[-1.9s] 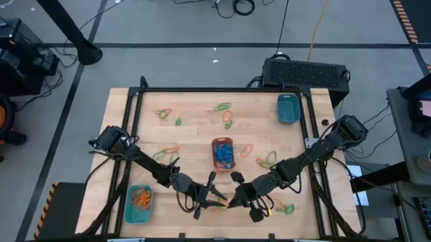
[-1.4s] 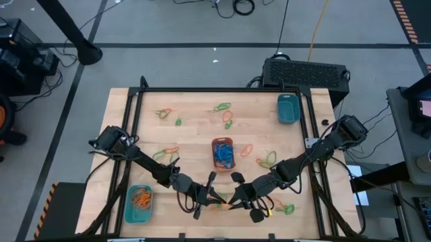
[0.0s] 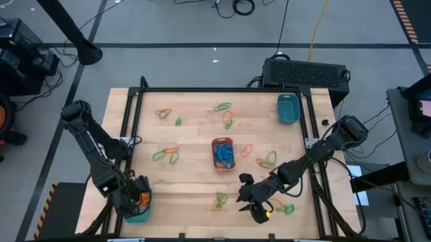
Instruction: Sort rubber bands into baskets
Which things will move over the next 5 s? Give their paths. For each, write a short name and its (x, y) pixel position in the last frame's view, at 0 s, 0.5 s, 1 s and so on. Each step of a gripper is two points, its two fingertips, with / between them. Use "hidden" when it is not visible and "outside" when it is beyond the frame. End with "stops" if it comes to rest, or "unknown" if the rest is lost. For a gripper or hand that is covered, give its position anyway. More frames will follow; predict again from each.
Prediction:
orange rubber band: (263, 163) (263, 163) (263, 163) hidden hidden hidden hidden hidden (230, 184) (228, 195) (228, 194)
robot's left gripper: (139, 199)/(139, 199) (136, 194)/(136, 197) (157, 185)/(157, 189) (187, 179)/(187, 183) (205, 186)/(204, 189) (204, 189)/(203, 193) (204, 189)/(203, 192) (204, 190)/(203, 193) (218, 195)/(216, 198) (226, 194)/(224, 203) (229, 187)/(227, 201)
robot's right gripper: (239, 210)/(237, 202) (239, 210)/(237, 202) (239, 210)/(237, 202) (258, 199)/(259, 192) (257, 164)/(260, 158) (258, 162)/(261, 157) (253, 157)/(253, 157) (244, 155)/(244, 155) (231, 182)/(231, 182) (229, 194)/(229, 194) (226, 192)/(226, 192)

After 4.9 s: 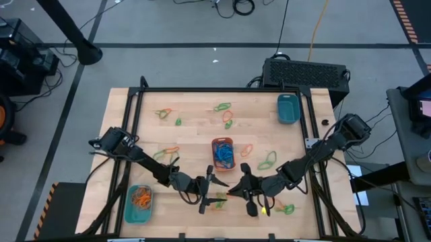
orange rubber band: (228, 195) (227, 190) (216, 189) (205, 188) hidden (143, 197) stops
robot's left gripper: (229, 187)/(227, 201) (229, 191)/(228, 194) (225, 192)/(225, 192) (180, 193)/(180, 193) (141, 201)/(141, 201) (136, 199)/(137, 201) (157, 185)/(157, 189) (167, 144)/(168, 148) (170, 143)/(171, 147) (169, 148)/(169, 152) (170, 149)/(170, 149)
robot's right gripper: (227, 193)/(227, 193) (225, 188)/(225, 188) (226, 190)/(225, 184) (229, 198)/(227, 188) (229, 198)/(227, 188) (229, 198)/(227, 188) (228, 197)/(226, 187) (228, 193)/(227, 184) (227, 187)/(227, 177) stops

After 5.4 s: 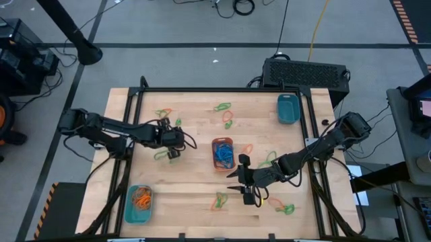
orange rubber band: (216, 204) (216, 204) (216, 204) (216, 204) hidden hidden hidden (210, 199) stops
green rubber band: (221, 200) (221, 200) hidden hidden hidden hidden hidden (212, 194) stops
robot's left gripper: (177, 136)/(177, 136) (172, 159)/(172, 159) (141, 196)/(141, 196) (136, 201)/(137, 201) (138, 196)/(139, 201) (137, 196)/(139, 201) (136, 198)/(137, 204) (179, 191)/(180, 198) (205, 194)/(206, 200) (207, 196)/(208, 202) (209, 194)/(209, 200)
robot's right gripper: (227, 187)/(227, 177) (227, 187)/(227, 177) (224, 191)/(224, 182) (215, 201)/(213, 192) (214, 208)/(211, 200) (215, 208)/(213, 201) (209, 205)/(209, 205) (207, 199)/(207, 198) (209, 198)/(209, 198) (210, 194)/(210, 194) (210, 194)/(210, 194)

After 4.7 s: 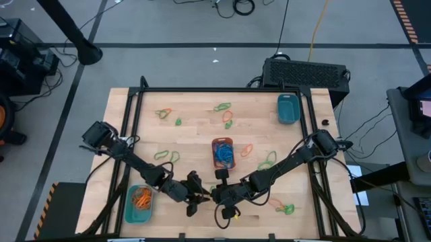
orange rubber band: (208, 196) (208, 196) (208, 196) (197, 195) (181, 194) (144, 198) (144, 198) (142, 198) stops
robot's left gripper: (210, 194)/(210, 200) (209, 194)/(209, 199) (210, 195)/(210, 195) (209, 198)/(209, 198) (178, 194)/(178, 194) (137, 198)/(137, 198) (135, 197)/(135, 199) (136, 196)/(137, 201) (159, 172)/(159, 177) (187, 167)/(186, 173) (190, 166)/(188, 172)
robot's right gripper: (210, 194)/(210, 194) (210, 194)/(210, 194) (211, 196)/(210, 193) (220, 197)/(219, 187) (222, 196)/(221, 186) (222, 197)/(221, 186) (225, 198)/(224, 187) (250, 184)/(251, 173) (254, 155)/(256, 146) (250, 148)/(253, 140) (249, 144)/(249, 144)

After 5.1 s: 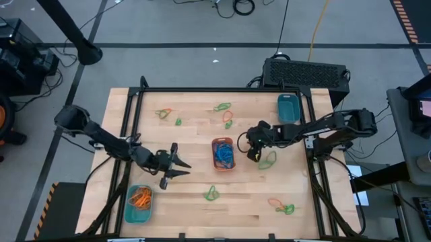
orange rubber band: (248, 148) (236, 156) (231, 164) (230, 164) (228, 163) (228, 163) (224, 164) (174, 184) (159, 192) (152, 198) (144, 203)
robot's left gripper: (191, 168)/(190, 173) (210, 167)/(209, 172) (227, 170)/(226, 175) (229, 170)/(229, 174) (229, 167)/(230, 172) (229, 165)/(230, 168) (227, 169)/(227, 169) (178, 192)/(178, 192) (144, 208)/(144, 208) (141, 209)/(142, 210) (139, 208)/(140, 211)
robot's right gripper: (248, 142)/(248, 142) (234, 149)/(234, 149) (229, 160)/(229, 160) (226, 159)/(226, 158) (227, 156)/(227, 156) (226, 157)/(226, 157) (226, 161)/(227, 157) (228, 171)/(228, 164) stops

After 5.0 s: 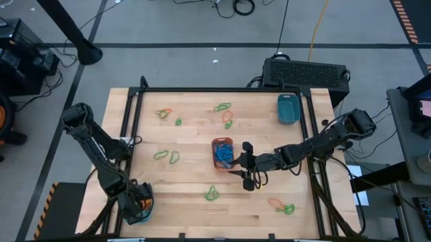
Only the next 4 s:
orange rubber band: hidden hidden hidden (160, 179) hidden hidden hidden hidden (142, 200)
orange rubber band: (143, 201) hidden hidden (160, 180) hidden hidden hidden hidden (142, 202)
orange rubber band: (144, 202) (145, 201) (151, 193) (159, 183) hidden hidden hidden hidden (143, 202)
orange rubber band: hidden hidden hidden (159, 179) hidden hidden hidden hidden (140, 200)
orange rubber band: (144, 203) (145, 201) (151, 193) (159, 183) hidden hidden hidden hidden (142, 202)
teal plastic basket: (139, 204) (139, 203) (146, 194) (156, 184) (152, 185) (146, 190) (139, 204) stops
robot's left gripper: (140, 208)/(140, 211) (136, 210)/(136, 213) (147, 194)/(148, 198) (160, 176)/(160, 180) (158, 184)/(159, 188) (141, 203)/(142, 207) (128, 218)/(130, 222) (147, 212)/(147, 216) (193, 186)/(192, 190)
robot's right gripper: (228, 171)/(229, 164) (228, 171)/(229, 164) (229, 171)/(229, 164) (230, 171)/(230, 164) (230, 171)/(231, 164) (230, 171)/(231, 164) (231, 171)/(231, 164) (237, 182)/(236, 175) (272, 198)/(274, 192)

